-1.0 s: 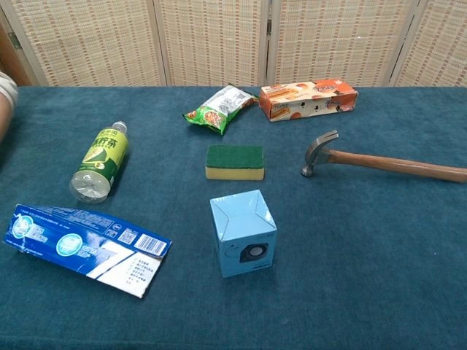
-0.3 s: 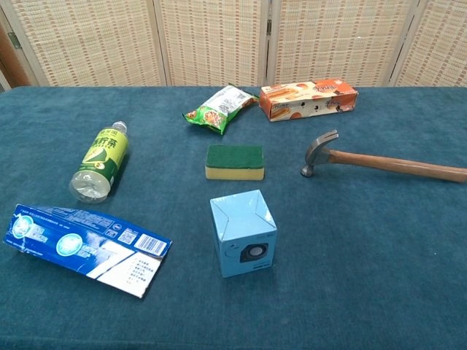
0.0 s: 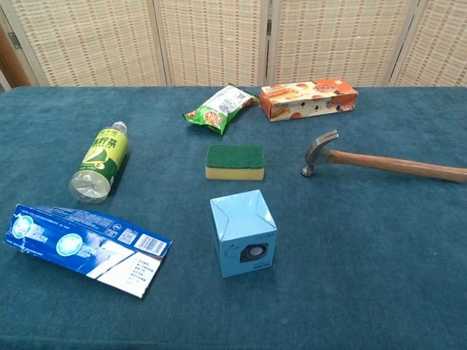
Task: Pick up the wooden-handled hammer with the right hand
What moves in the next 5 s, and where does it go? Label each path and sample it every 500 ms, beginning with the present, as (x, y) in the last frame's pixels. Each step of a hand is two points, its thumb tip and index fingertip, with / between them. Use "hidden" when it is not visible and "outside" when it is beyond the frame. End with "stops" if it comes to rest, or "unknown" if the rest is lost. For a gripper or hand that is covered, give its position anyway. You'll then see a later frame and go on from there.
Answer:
wooden-handled claw hammer: (381, 161) (381, 161) (381, 161) (381, 161) (381, 161) (381, 161) (381, 162) (381, 160) (383, 147) (397, 117) (367, 103)
five-fingered robot hand: outside (442, 125)/(420, 94) (382, 157)/(366, 133) (361, 163)/(346, 146) (353, 163)/(339, 151) (352, 164)/(340, 151) (350, 164)/(340, 150) (350, 162)/(341, 149) (354, 148)/(344, 135) (374, 118)/(363, 102) (349, 106)/(339, 90)

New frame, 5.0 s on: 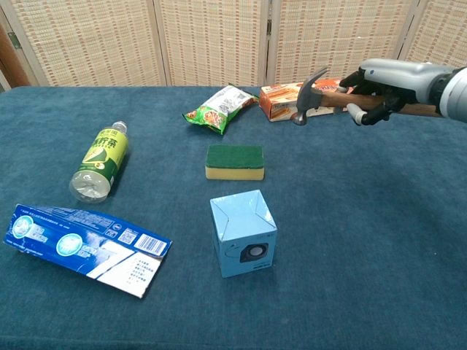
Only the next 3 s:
wooden-handled claw hammer: (367, 103) (321, 117) (309, 128) (310, 120) (312, 124) (352, 116) (362, 155)
five-fingered robot hand: (349, 106)/(339, 90) (304, 122)/(293, 107) (292, 133)/(282, 120) (292, 125)/(282, 112) (293, 129)/(283, 115) (335, 121)/(324, 107) (354, 121)/(342, 77)

